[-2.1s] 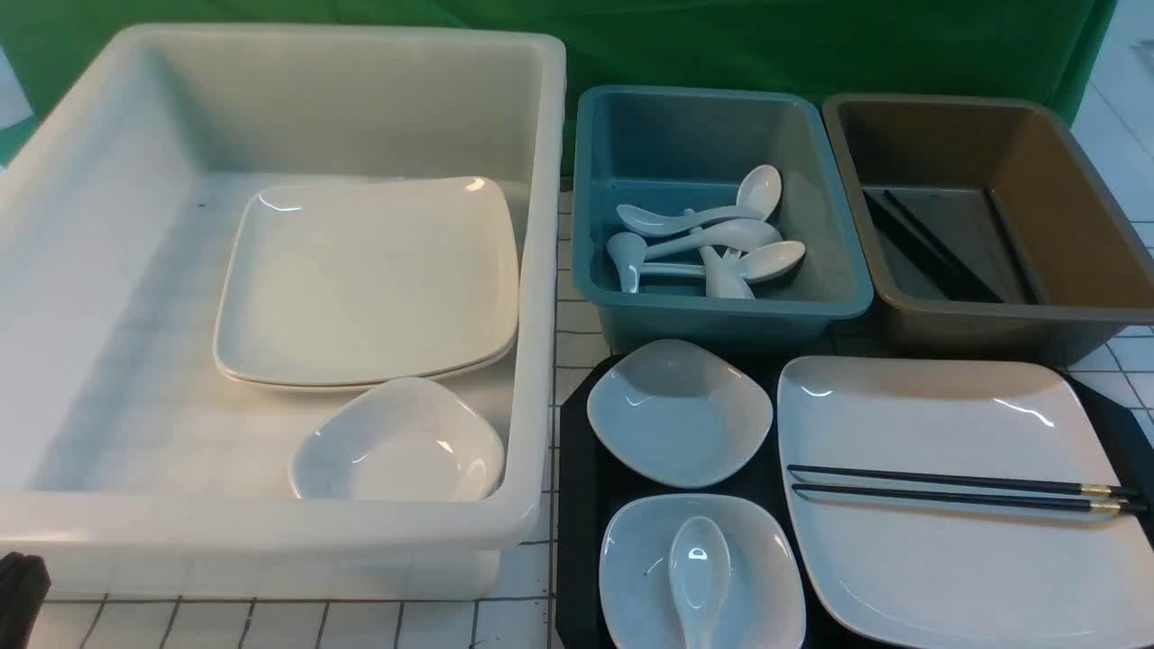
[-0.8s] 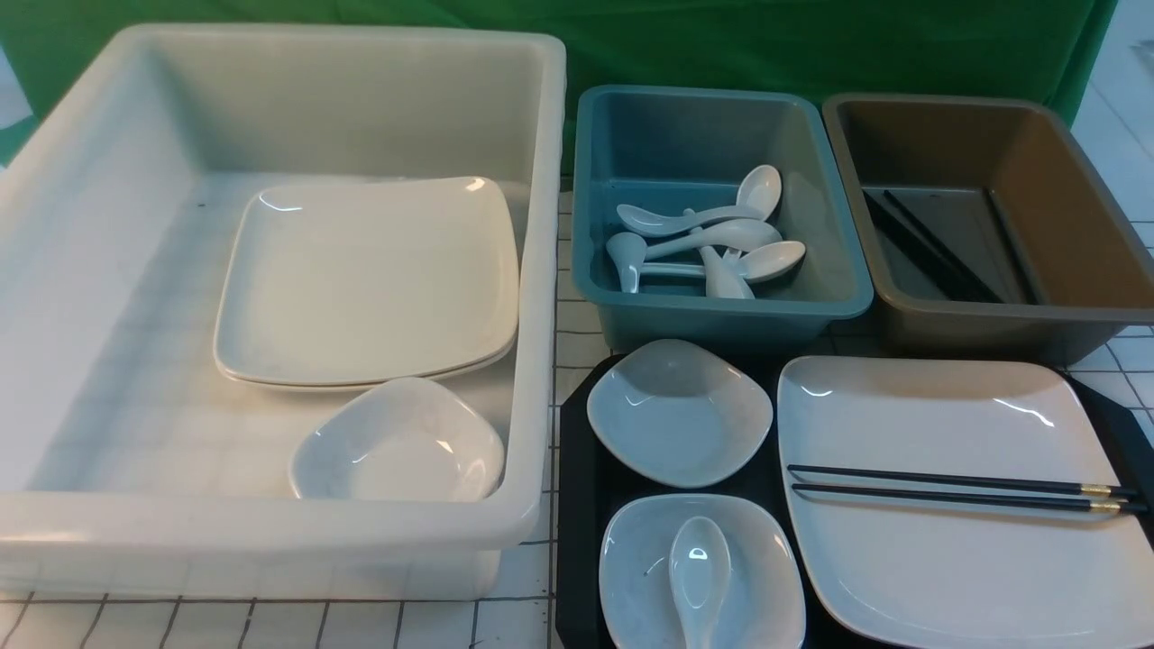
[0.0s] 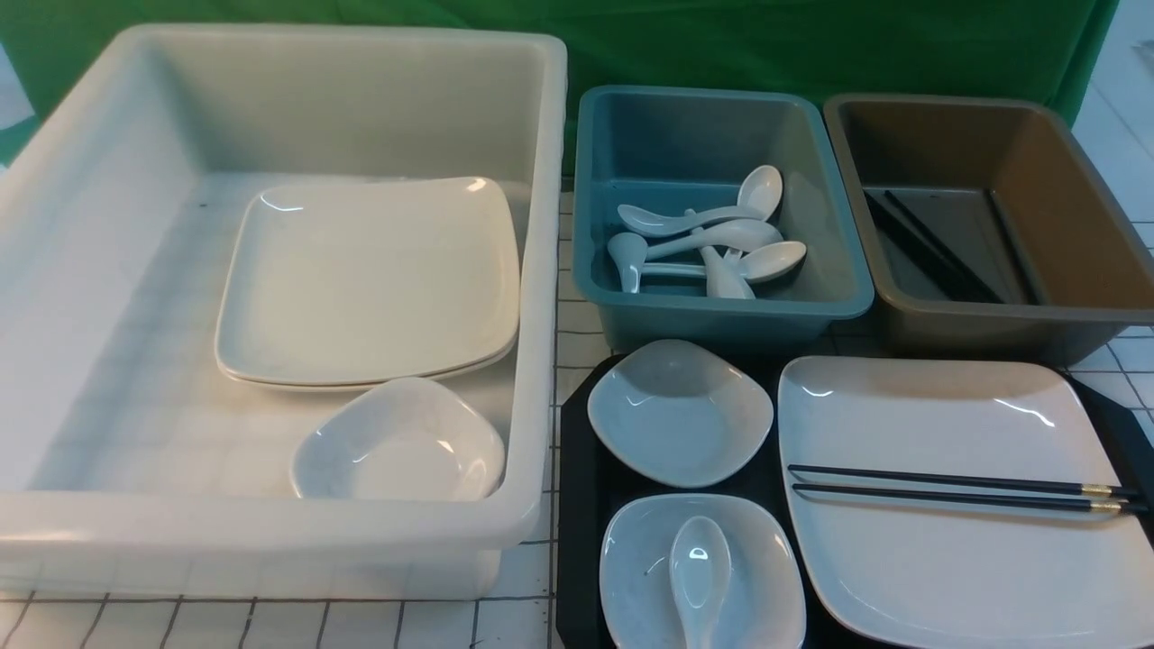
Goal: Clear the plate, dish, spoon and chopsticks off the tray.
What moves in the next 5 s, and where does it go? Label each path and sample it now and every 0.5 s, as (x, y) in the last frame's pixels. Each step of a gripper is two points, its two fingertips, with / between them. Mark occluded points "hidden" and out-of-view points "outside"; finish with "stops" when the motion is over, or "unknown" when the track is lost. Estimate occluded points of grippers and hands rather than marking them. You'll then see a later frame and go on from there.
black chopstick: (965, 480) (965, 480) (965, 480) (965, 480) (965, 480) (963, 472) (958, 453) (1041, 186) (1023, 147) (974, 180) (961, 249)
black chopstick: (968, 498) (968, 498) (968, 498) (968, 498) (967, 493) (963, 479) (958, 460) (1035, 191) (1016, 151) (968, 184) (934, 245)
robot's left gripper: outside (217, 425)/(218, 425) (337, 421)/(337, 421) (453, 470)/(453, 470) (604, 530)/(604, 530) (600, 520)/(600, 520) (623, 476)/(623, 476) (735, 160)/(735, 160) (785, 179)/(785, 179) (735, 290)/(735, 290) (693, 518)/(694, 518)
robot's right gripper: outside outside (1054, 485)/(1081, 459) (1054, 509)/(1084, 455) (1042, 526)/(1068, 472) (1068, 536)/(1074, 522) (1069, 550)/(1072, 531) (1073, 269)/(1087, 254) (1026, 178)/(1043, 172) (979, 250)/(1010, 247) (1052, 271)/(1057, 271)

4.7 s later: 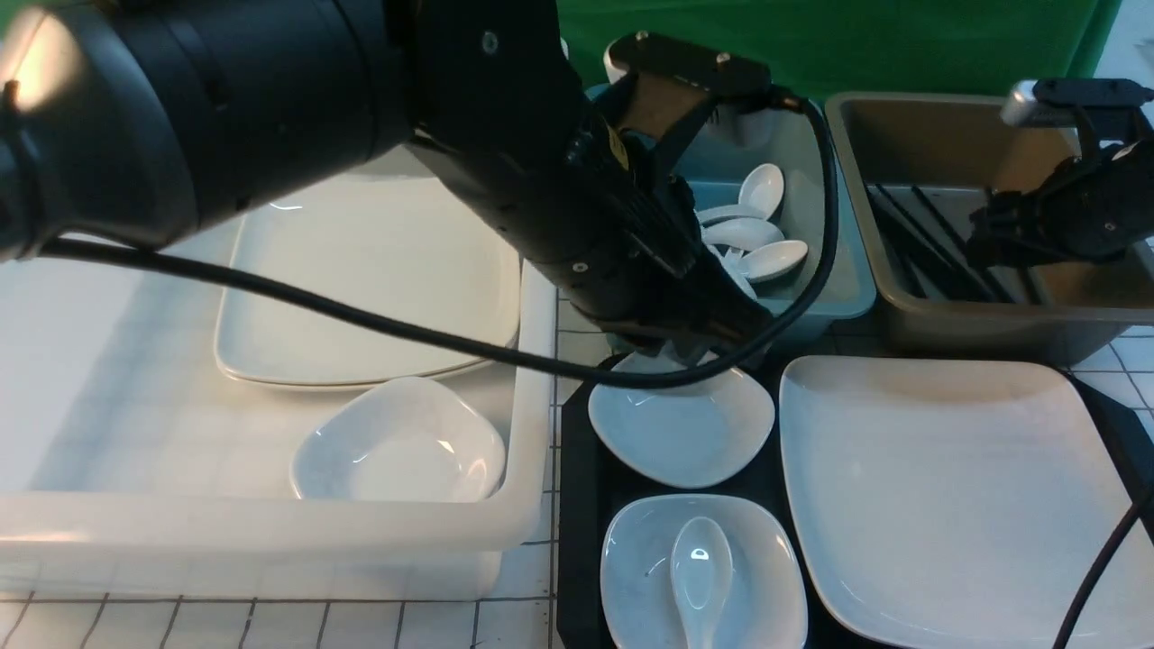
white soup spoon: (700, 584) (700, 584) (700, 584) hidden hidden hidden (726, 565) (768, 364) (766, 133) hidden hidden
robot's left gripper: (702, 340)/(702, 340) (702, 595)/(713, 604) (694, 600)/(760, 647) (694, 630)/outside (679, 640)/outside outside (721, 600)/(741, 612) (797, 306)/(819, 312) (756, 86)/(774, 86) (705, 108)/(759, 106) (677, 143)/(685, 145)
robot's right gripper: (971, 256)/(1025, 253) (1116, 313)/(1116, 313) outside outside outside outside outside outside (1147, 389)/(1148, 388) (1143, 407)/(1144, 407) (1138, 434)/(1139, 433)

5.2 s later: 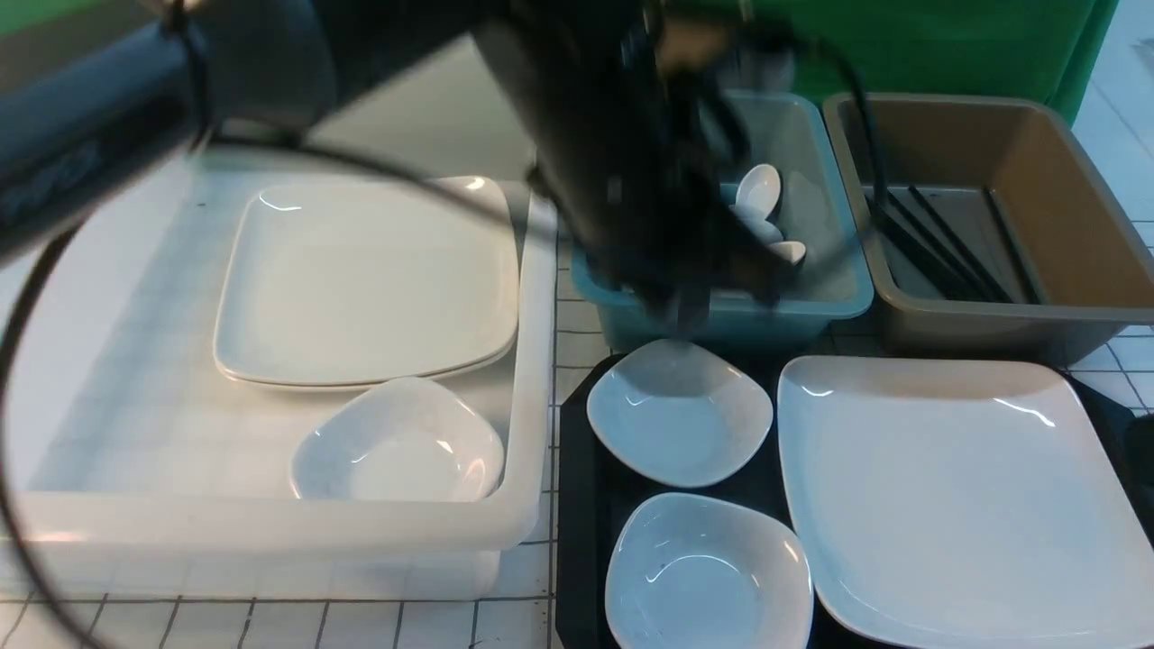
small white dish: (709, 579) (709, 579) (709, 579) (709, 579) (709, 579) (710, 579) (726, 544) (723, 404) (370, 155) (386, 362) (387, 412)
robot's left gripper: (691, 317)/(691, 317) (720, 623)/outside (727, 636)/outside (734, 620)/outside (742, 639)/outside (732, 643)/outside (768, 637)/(772, 646) (834, 474)/(837, 481) (434, 173)/(438, 178) (414, 385)/(418, 389) (434, 418)/(444, 426)
robot's right gripper: (1136, 450)/(1137, 450) (1134, 471)/(1134, 470) outside outside outside outside outside outside (1096, 459)/(1096, 459) (901, 410)/(902, 409) (803, 154)/(804, 153)

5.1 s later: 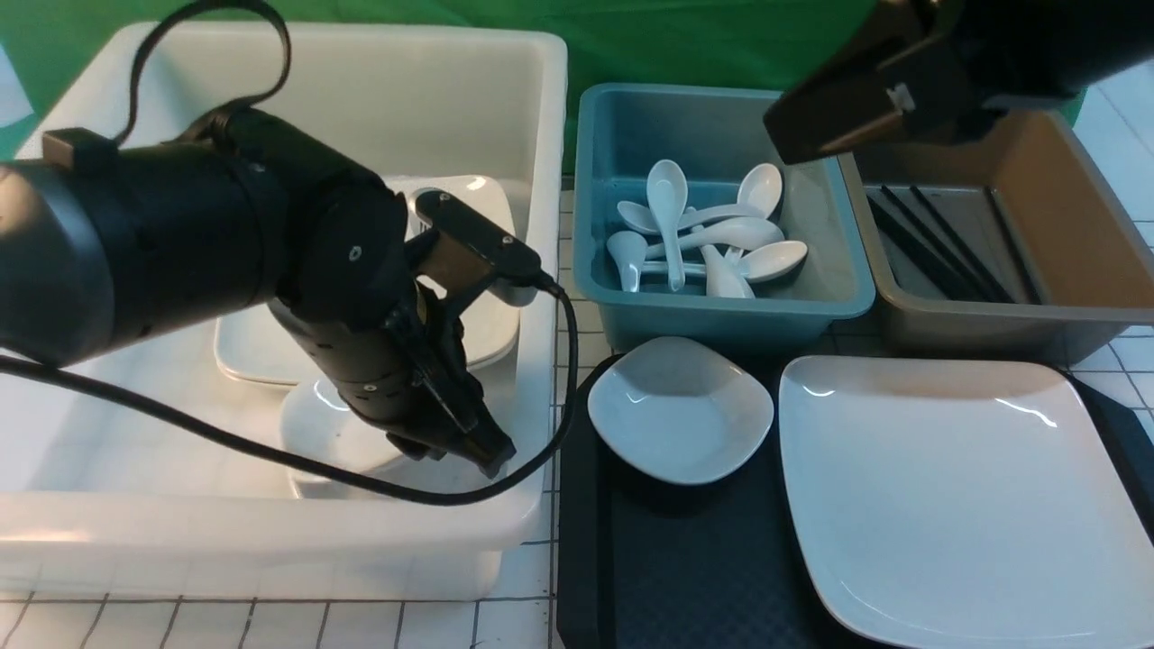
small white dish: (386, 415) (390, 432) (393, 445) stops
small white dish: (680, 411) (680, 411) (680, 411) (680, 411) (684, 410) (701, 372) (721, 325) (502, 205) (362, 316) (378, 419) (384, 431)
robot's left gripper: (433, 420)/(451, 436) (429, 395)/(489, 435) (590, 258)/(591, 258) (721, 444)/(744, 490) (703, 425)/(734, 493) (716, 458)/(725, 473) (776, 382)/(779, 386) (524, 49)/(529, 52) (429, 341)/(433, 344) (453, 407)/(459, 411) (438, 390)/(503, 426)
robot's right gripper: (776, 133)/(778, 133) (751, 150)/(752, 149) (1070, 112)/(1072, 111) outside outside outside outside (972, 252)/(973, 251) outside (666, 136)/(668, 135) (708, 110)/(711, 108)

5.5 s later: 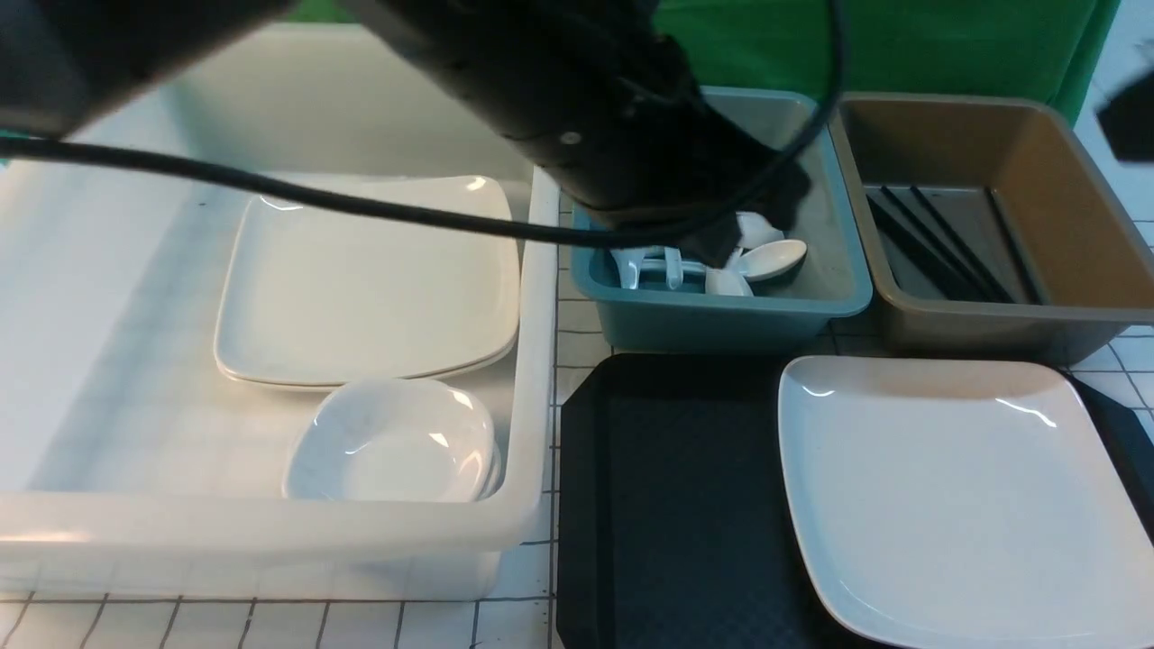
large white square plate: (966, 503) (966, 503) (966, 503) (966, 503) (966, 503) (966, 503) (966, 503) (975, 505) (1028, 521) (998, 503) (961, 476)
robot's left gripper: (720, 239)/(722, 240) (803, 334)/(850, 353) (811, 433)/(824, 439) (879, 586)/(879, 586) (869, 520)/(870, 520) (805, 544)/(869, 562) (785, 560)/(857, 582) (814, 569)/(865, 583) (833, 562)/(846, 565) (810, 508)/(819, 510) (790, 450)/(797, 452)
robot's right gripper: (1133, 127)/(1136, 125) outside outside outside outside outside stops

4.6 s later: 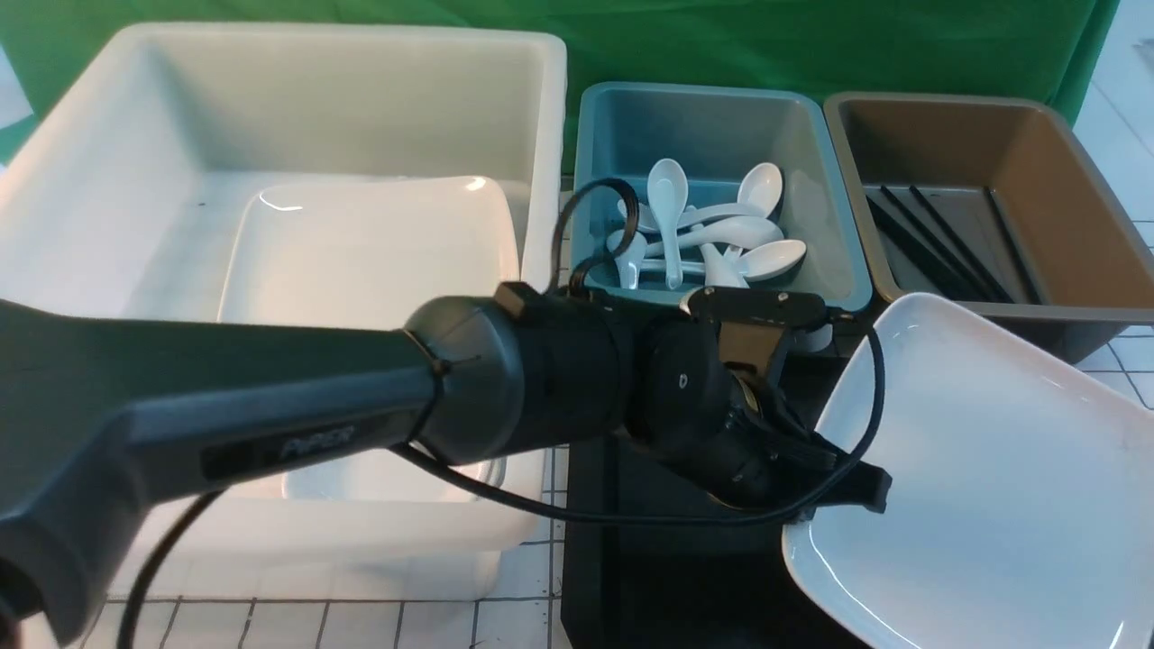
large white square plate: (992, 499) (954, 476) (919, 476) (880, 479) (844, 463) (812, 431) (791, 417) (781, 409) (774, 389) (779, 339) (786, 297)
robot's left gripper: (805, 499)/(814, 501) (789, 438)/(795, 440) (772, 374)/(777, 376) (751, 353)/(755, 356) (745, 307)/(749, 310) (751, 256)/(756, 259) (745, 225)/(750, 228) (738, 222)/(743, 226) (754, 175)/(759, 178) (745, 156)/(750, 160) (737, 26)/(742, 30)

